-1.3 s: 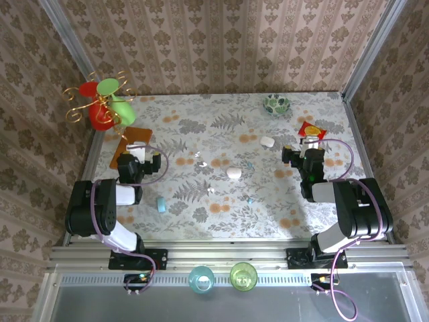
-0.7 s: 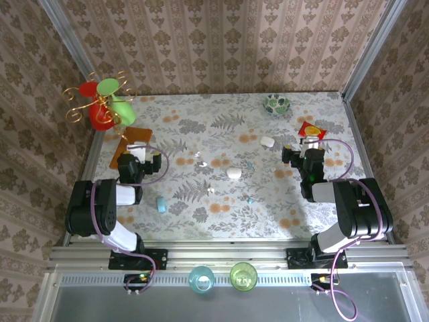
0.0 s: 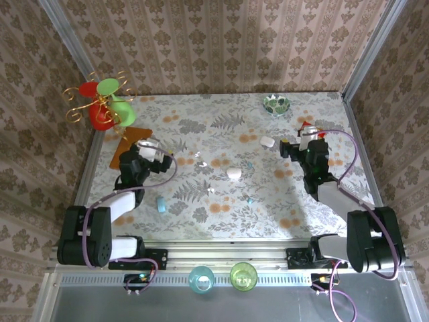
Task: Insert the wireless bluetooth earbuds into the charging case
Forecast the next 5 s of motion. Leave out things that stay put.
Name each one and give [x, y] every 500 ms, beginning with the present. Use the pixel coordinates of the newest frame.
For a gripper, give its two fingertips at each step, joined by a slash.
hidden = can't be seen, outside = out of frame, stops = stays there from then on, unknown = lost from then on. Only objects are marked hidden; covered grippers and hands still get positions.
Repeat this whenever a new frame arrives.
white charging case: [267, 142] hidden hidden hidden hidden hidden hidden hidden hidden hidden [227, 157]
robot's left gripper: [146, 143]/[168, 151] [182, 140]/[200, 156] [194, 144]/[211, 159] [197, 148]/[213, 163] [199, 146]/[215, 161] [199, 146]/[215, 161] [201, 144]/[217, 150] [219, 148]/[225, 148] [227, 146]/[230, 147] stops
robot's right gripper: [286, 140]/[310, 137] [265, 151]/[283, 138] [266, 144]/[279, 134] [263, 148]/[274, 137] [266, 147]/[272, 140] [265, 152]/[270, 146] [250, 153]/[254, 145] [239, 159]/[242, 149] [235, 155]/[238, 145] [230, 153]/[234, 143] [230, 152]/[234, 142]

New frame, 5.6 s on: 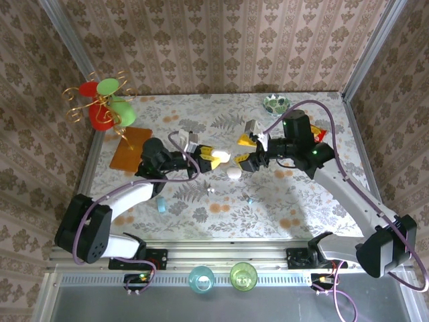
white charging case: [221, 156] [220, 155] [221, 152] [217, 152] [201, 147] [196, 149] stops
robot's left gripper: [220, 155]/[220, 159] [220, 155]/[220, 159] [221, 154]/[221, 159] [217, 154]/[217, 158] [202, 150]/[204, 154] [190, 151]/[193, 155] [194, 154]/[196, 157] stops
robot's right gripper: [234, 160]/[238, 143] [224, 157]/[227, 144] [222, 142]/[227, 132] [227, 142]/[234, 134] [237, 143]/[250, 142] [205, 157]/[215, 156] [203, 162]/[210, 162] [203, 164]/[207, 163] [212, 169]/[216, 167] [235, 172]/[239, 169] [236, 189]/[241, 186]

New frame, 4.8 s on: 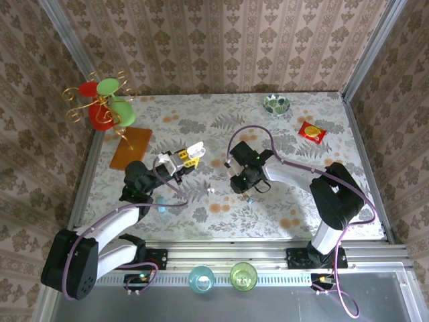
white earbud: hidden hidden [244, 190] hidden hidden [251, 195] [250, 195] [249, 194] [250, 195] [251, 196] hidden
robot's right gripper: [236, 187]/[240, 185] [239, 188]/[244, 185] [240, 184]/[252, 181] [244, 185]/[251, 185] [251, 194]/[259, 192] [253, 187]/[263, 188] [249, 190]/[256, 191] [239, 187]/[244, 186] [244, 184]/[253, 182] [248, 191]/[253, 191] [249, 195]/[257, 195]

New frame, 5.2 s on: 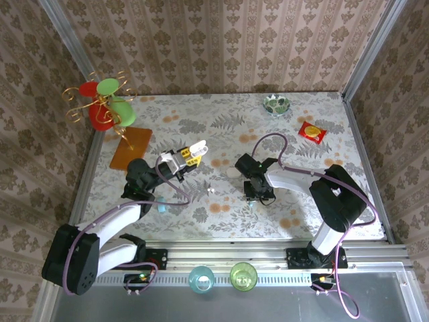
white charging case: [198, 149] [197, 147] [185, 139] [184, 140] stops
robot's left gripper: [198, 151]/[200, 155] [198, 150]/[200, 154] [184, 142]/[187, 145] stops
robot's right gripper: [253, 197]/[260, 197] [252, 196]/[256, 195] [244, 189]/[246, 185] [237, 188]/[246, 174] [239, 187]/[254, 187] [243, 189]/[251, 190] [242, 189]/[247, 189] [240, 194]/[244, 189] [233, 184]/[248, 177] [235, 190]/[245, 187] [239, 191]/[247, 189]

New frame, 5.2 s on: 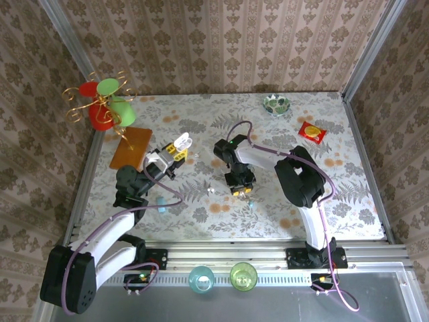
white charging case: [183, 142] [183, 142] [186, 143] [193, 147] [203, 150] [208, 148] [208, 147] hidden [208, 142] [208, 141] [205, 139]
robot's left gripper: [183, 145]/[186, 148] [183, 145]/[186, 148] [185, 146]/[188, 149] [191, 151]/[194, 154] [203, 152]/[205, 155] [211, 153]/[212, 156] [210, 150]/[212, 153] [210, 145]/[212, 148] stops
robot's right gripper: [238, 193]/[246, 191] [240, 194]/[246, 193] [243, 191]/[247, 190] [236, 162]/[241, 160] [213, 145]/[217, 142] [203, 147]/[206, 144] [202, 147]/[204, 144] [200, 147]/[204, 142] [203, 144]/[215, 134] [204, 144]/[217, 135] [209, 142]/[222, 133]

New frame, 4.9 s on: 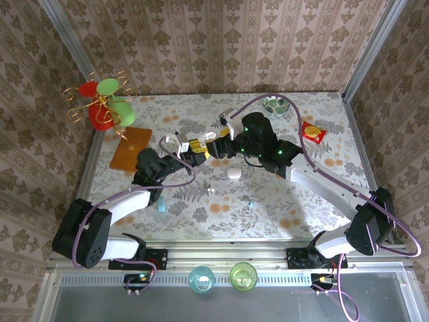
white charging case: [207, 140] [199, 138] [190, 136] [190, 138] [193, 141] [194, 142] stops
white earbud: hidden hidden [193, 138] [195, 140] [197, 143] [199, 144] stops
robot's left gripper: [209, 144]/[210, 147] [201, 141]/[203, 144] [189, 139]/[192, 142] [192, 145]/[195, 149] [193, 145]/[196, 149] stops
robot's right gripper: [208, 142]/[221, 133] [213, 142]/[230, 130] [213, 137]/[232, 135] [188, 154]/[202, 148] [184, 157]/[197, 151] [188, 157]/[198, 152] [187, 153]/[194, 151] [189, 153]/[192, 152] [197, 159]/[200, 158] [221, 179]/[224, 178] [237, 194]/[240, 192]

